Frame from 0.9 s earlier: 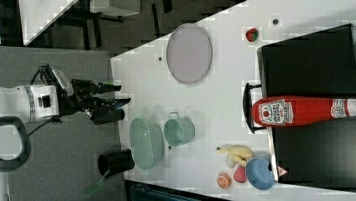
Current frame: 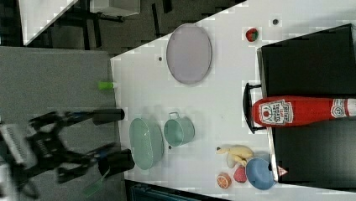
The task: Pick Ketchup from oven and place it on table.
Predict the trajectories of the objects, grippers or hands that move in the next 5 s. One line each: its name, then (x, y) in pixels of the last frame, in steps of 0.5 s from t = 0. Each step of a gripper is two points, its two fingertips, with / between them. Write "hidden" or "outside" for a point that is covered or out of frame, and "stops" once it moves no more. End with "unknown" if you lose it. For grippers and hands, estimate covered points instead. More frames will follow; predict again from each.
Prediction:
red plush ketchup bottle: (303, 110) (303, 110) (304, 111) (308, 120) (312, 129) (289, 122) (240, 102) (187, 98) (146, 96) (175, 101) (204, 106)
black robot gripper: (103, 113)/(118, 145) (191, 107)/(200, 145) (272, 101)/(275, 144) (277, 104)/(278, 142) (283, 106)/(282, 140) (260, 97)/(261, 130) (212, 81)/(219, 113) (169, 89)/(177, 112) (136, 97)/(145, 112) (161, 101)/(171, 117) (185, 105)/(196, 121)

